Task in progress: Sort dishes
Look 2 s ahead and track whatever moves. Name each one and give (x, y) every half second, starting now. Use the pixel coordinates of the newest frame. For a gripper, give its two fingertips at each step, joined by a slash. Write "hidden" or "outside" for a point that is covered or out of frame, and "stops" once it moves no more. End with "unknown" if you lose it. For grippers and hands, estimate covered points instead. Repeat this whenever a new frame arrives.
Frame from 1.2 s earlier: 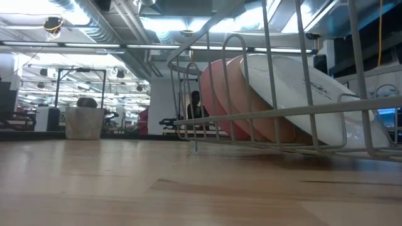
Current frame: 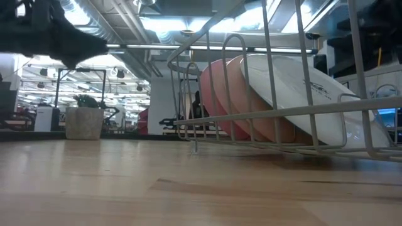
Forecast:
robot's left gripper: (107, 47)/(106, 41) (108, 63)/(109, 59) (109, 65)/(109, 62) stops
robot's right gripper: (330, 26)/(321, 40) (328, 44)/(320, 59) (334, 48)/(324, 63) stops

